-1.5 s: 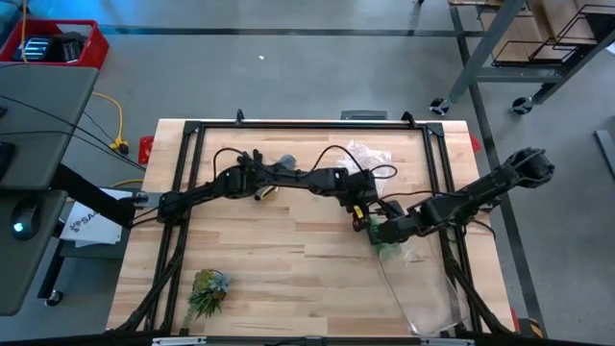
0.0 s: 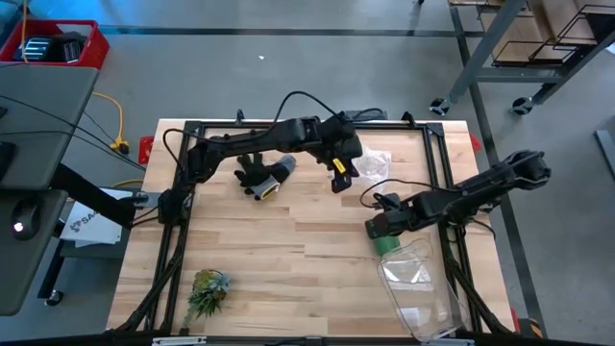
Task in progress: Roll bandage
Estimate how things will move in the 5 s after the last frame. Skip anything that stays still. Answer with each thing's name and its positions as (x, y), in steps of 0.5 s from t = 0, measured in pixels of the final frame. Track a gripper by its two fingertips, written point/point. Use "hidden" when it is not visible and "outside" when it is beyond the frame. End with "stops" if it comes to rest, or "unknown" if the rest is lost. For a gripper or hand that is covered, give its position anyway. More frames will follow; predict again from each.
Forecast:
green bandage roll: (383, 238) (365, 238) (347, 237) (329, 236) (314, 239) stops
robot's left gripper: (357, 176)/(357, 176) (350, 202)/(350, 202) (294, 192)/(294, 192) (243, 178)/(243, 178) (241, 186)/(241, 186) (237, 188)/(237, 188) (238, 189)/(238, 189) (244, 190)/(244, 190) stops
robot's right gripper: (375, 229)/(385, 226) (370, 238)/(381, 234) (363, 241)/(364, 240) (323, 234)/(325, 234) (295, 238)/(301, 237) (298, 239)/(308, 236) (303, 238)/(313, 235) (289, 246)/(298, 241) (291, 244)/(291, 244) (303, 246)/(303, 246) (324, 239)/(324, 239)

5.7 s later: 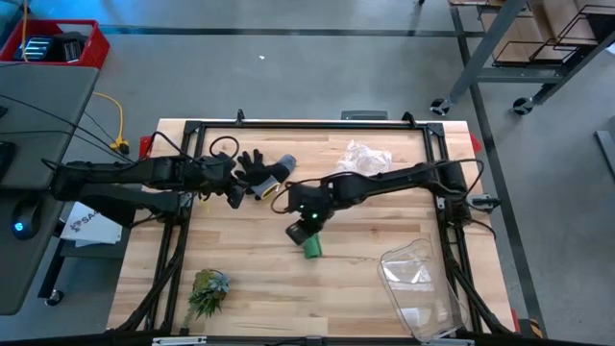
green bandage roll: (310, 240) (315, 239) (319, 238) (322, 236) stops
clear plastic bag: (362, 164) (362, 164) (362, 164) (362, 164) (362, 165) (362, 166) (362, 168) (360, 169) (343, 182) (318, 165) (303, 144)
robot's left gripper: (248, 184)/(248, 184) (248, 185)/(248, 185) (251, 189)/(251, 189) (257, 189)/(257, 189) (268, 190)/(268, 190) (311, 167)/(314, 171) (339, 168)/(338, 183) (334, 167)/(333, 178) (318, 172)/(318, 172) (279, 151)/(279, 151) (264, 155)/(264, 155)
robot's right gripper: (300, 235)/(300, 235) (301, 237)/(301, 237) (325, 233)/(325, 233) (339, 225)/(339, 225) (374, 187)/(374, 187) (375, 168)/(375, 168) (387, 172)/(393, 169) (388, 173)/(393, 170) (381, 164)/(386, 162) (360, 146)/(362, 145) (349, 145)/(350, 140)

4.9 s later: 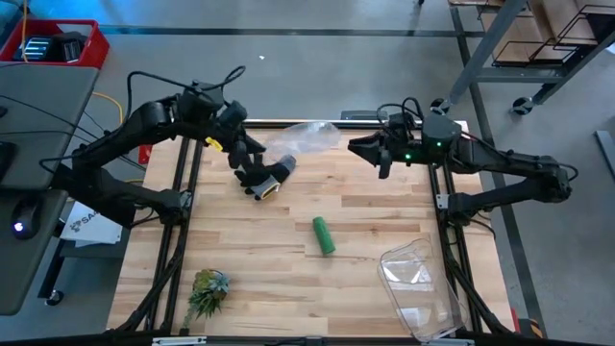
clear plastic bag: (303, 141) (304, 153) (304, 160) (305, 169) (308, 174) (311, 174) (312, 173) (310, 175) (309, 177) (313, 171) (319, 156)
robot's left gripper: (265, 149)/(265, 149) (265, 164)/(265, 164) (270, 172)/(270, 172) (271, 177)/(271, 177) (273, 182)/(273, 182) (278, 179)/(278, 179) (277, 181)/(277, 181) (278, 180)/(278, 180) (279, 178)/(279, 178) (285, 168)/(285, 168) (292, 147)/(292, 147)
robot's right gripper: (349, 146)/(350, 141) (347, 156)/(349, 150) (342, 161)/(343, 155) (346, 160)/(347, 153) (344, 164)/(345, 157) (338, 174)/(338, 168) (341, 169)/(342, 162) (335, 170)/(335, 162) (328, 181)/(329, 173) (328, 171)/(329, 163) (328, 160)/(328, 152)

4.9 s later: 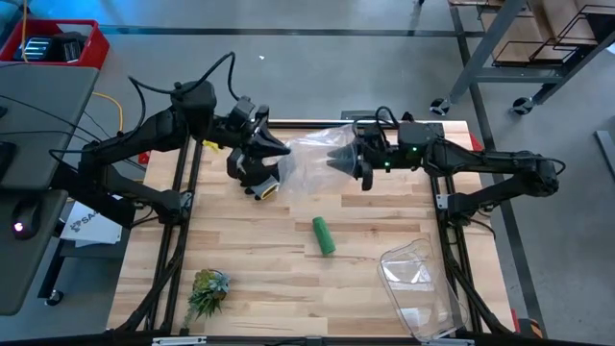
green bandage roll: (324, 235) (324, 235) (324, 235) (324, 235) (324, 235) (324, 235) (324, 235) (327, 212) (330, 182) (337, 161) (354, 171)
clear plastic bag: (318, 161) (321, 140) (323, 132) (322, 148) (347, 157) (362, 161) (372, 165) (366, 171) (355, 179) (345, 187) (336, 200)
robot's left gripper: (291, 151)/(291, 151) (290, 131)/(290, 131) (292, 119)/(292, 119) (290, 130)/(291, 133) (274, 143)/(279, 158) (321, 199)/(316, 215) (329, 235)/(317, 245) (331, 233)/(321, 241) (331, 208)/(331, 210) (341, 156)/(341, 159) (359, 169)/(359, 172)
robot's right gripper: (328, 162)/(328, 155) (339, 151)/(339, 144) (337, 147)/(337, 140) (345, 152)/(345, 152) (373, 161)/(373, 161) (373, 173)/(373, 173) (388, 170)/(388, 170) (385, 171)/(385, 171) (376, 187)/(376, 187) (354, 185)/(354, 185) (347, 198)/(347, 198)

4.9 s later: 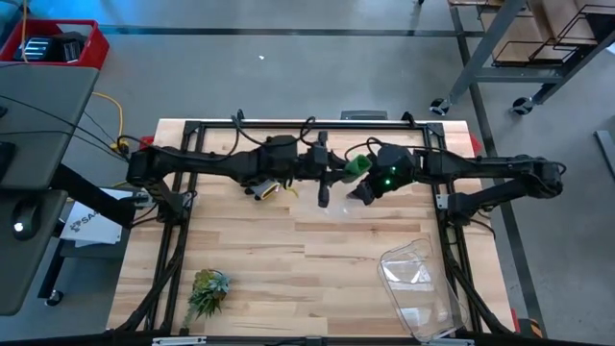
green bandage roll: (355, 169) (350, 180) (336, 193) (328, 200) (327, 210) (327, 212) (327, 212) (330, 211) (311, 202) (304, 200) (298, 198)
clear plastic bag: (335, 199) (339, 204) (340, 205) (338, 205) (336, 207) (335, 208) (336, 210) (337, 210) (320, 201) (312, 198) (306, 188)
robot's left gripper: (358, 167)/(359, 170) (352, 179)/(352, 181) (339, 194)/(338, 199) (335, 185)/(333, 201) (293, 176)/(290, 193) (303, 177)/(301, 194) (310, 181)/(307, 198) (313, 187)/(313, 189) (290, 195)/(290, 195) (278, 189)/(278, 189) (281, 186)/(281, 186)
robot's right gripper: (347, 196)/(347, 196) (347, 202)/(347, 202) (346, 201)/(346, 201) (346, 201)/(346, 201) (346, 206)/(346, 206) (345, 208)/(345, 208) (345, 208)/(345, 208) (346, 211)/(346, 211) (343, 200)/(343, 200) (343, 173)/(342, 163) (343, 178)/(341, 165)

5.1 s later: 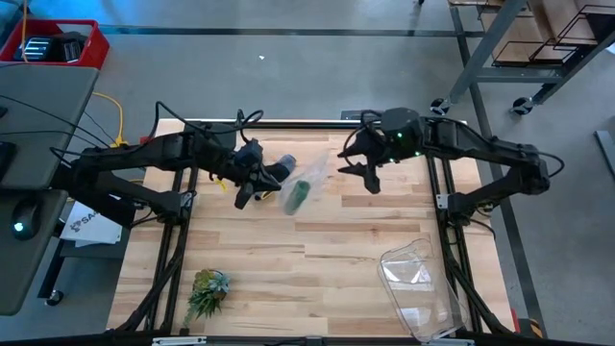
green bandage roll: (297, 197) (294, 207) (293, 202) (295, 207) (294, 208) (293, 204) (289, 201) (277, 211) (294, 205) (314, 198) (331, 187)
clear plastic bag: (305, 185) (302, 195) (301, 193) (302, 201) (303, 202) (302, 200) (297, 200) (287, 208) (305, 200) (323, 194) (338, 185)
robot's left gripper: (281, 187)/(281, 187) (277, 197)/(277, 197) (274, 200)/(274, 200) (273, 204)/(273, 204) (274, 198)/(274, 198) (269, 199)/(269, 199) (260, 192)/(260, 192) (266, 190)/(266, 190) (273, 187)/(273, 187) (295, 181)/(295, 181) (305, 171)/(305, 171)
robot's right gripper: (340, 172)/(339, 159) (336, 173)/(335, 160) (334, 179)/(332, 166) (330, 186)/(327, 173) (324, 189)/(322, 177) (324, 185)/(323, 185) (332, 190)/(332, 190) (330, 184)/(330, 184) (310, 172)/(310, 157) (303, 184)/(301, 166) (309, 178)/(310, 160)

